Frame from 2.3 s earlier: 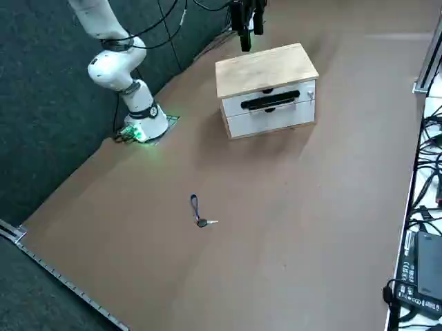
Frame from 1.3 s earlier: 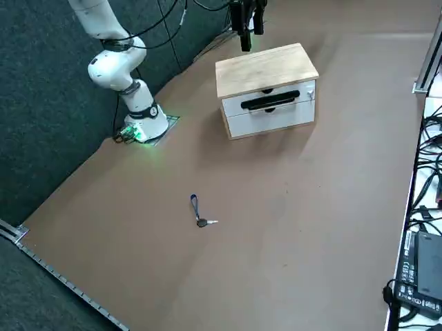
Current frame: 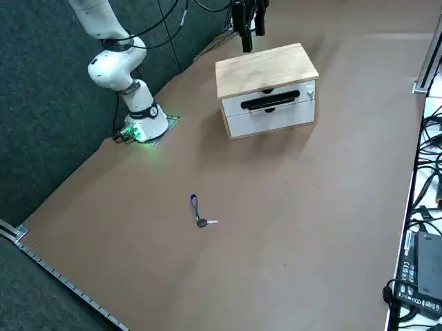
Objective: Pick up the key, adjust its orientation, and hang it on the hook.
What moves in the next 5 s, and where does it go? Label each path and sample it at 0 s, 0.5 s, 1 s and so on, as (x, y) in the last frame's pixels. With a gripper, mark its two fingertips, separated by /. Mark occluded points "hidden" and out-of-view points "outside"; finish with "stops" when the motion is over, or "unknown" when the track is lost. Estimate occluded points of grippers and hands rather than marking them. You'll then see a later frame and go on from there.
black robot gripper: (247, 52)/(260, 35) (232, 68)/(253, 52) (217, 83)/(245, 68) (196, 104)/(228, 94) (184, 121)/(216, 114) (176, 137)/(208, 132) (173, 154)/(203, 152) (177, 175)/(205, 174) (180, 187)/(206, 187) (181, 197)/(206, 196) (180, 202)/(205, 201)

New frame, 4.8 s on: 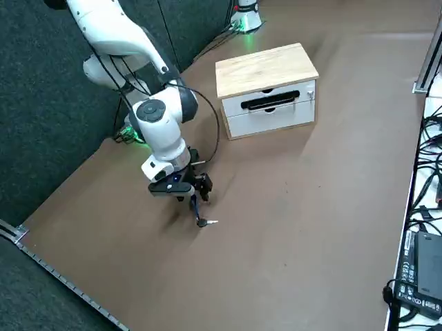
key with blue strap: (199, 213) (199, 213) (199, 213) (199, 213) (199, 213) (199, 213) (202, 208) (212, 192) (221, 176) (236, 160) (258, 143)
black robot gripper: (181, 201)/(206, 200) (180, 203)/(205, 202) (179, 206)/(203, 204) (180, 206)/(204, 204) (181, 205)/(205, 203) (187, 205)/(200, 204) (194, 200)/(199, 199) (203, 183)/(207, 182) (212, 166)/(216, 164) (226, 152)/(229, 149) (245, 139)/(248, 136)

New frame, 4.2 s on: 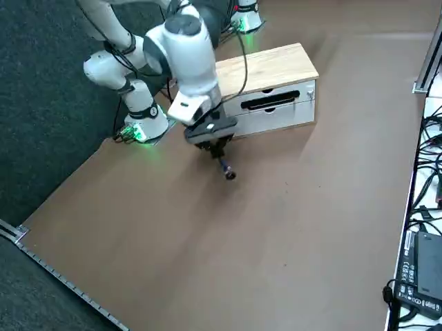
key with blue strap: (226, 168) (247, 151) (268, 134) (285, 122) (291, 118) (297, 114) (302, 111) (305, 109) (309, 107) stops
black robot gripper: (216, 158)/(220, 156) (235, 146)/(239, 142) (254, 133)/(257, 129) (270, 124)/(272, 119) (279, 122)/(280, 117) (287, 120)/(289, 114) (293, 118)/(294, 112) (297, 116)/(297, 110) (301, 114)/(301, 108) stops

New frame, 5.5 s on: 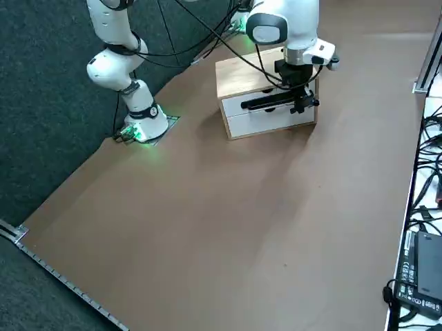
black robot gripper: (300, 113)/(300, 107) (299, 113)/(299, 107) (298, 113)/(298, 107) (297, 113)/(297, 107) (296, 113)/(296, 107) (295, 114)/(296, 107) (297, 113)/(298, 106) (301, 111)/(303, 103) (305, 110)/(307, 101) (301, 106)/(305, 96) (294, 102)/(299, 91)

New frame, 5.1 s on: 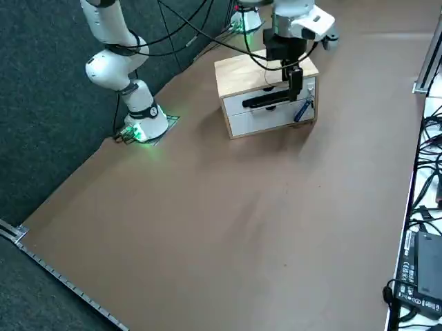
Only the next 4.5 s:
black robot gripper: (293, 101)/(298, 90) (277, 85)/(284, 69) (262, 69)/(272, 48) (253, 52)/(267, 32) (254, 43)/(268, 24) stops

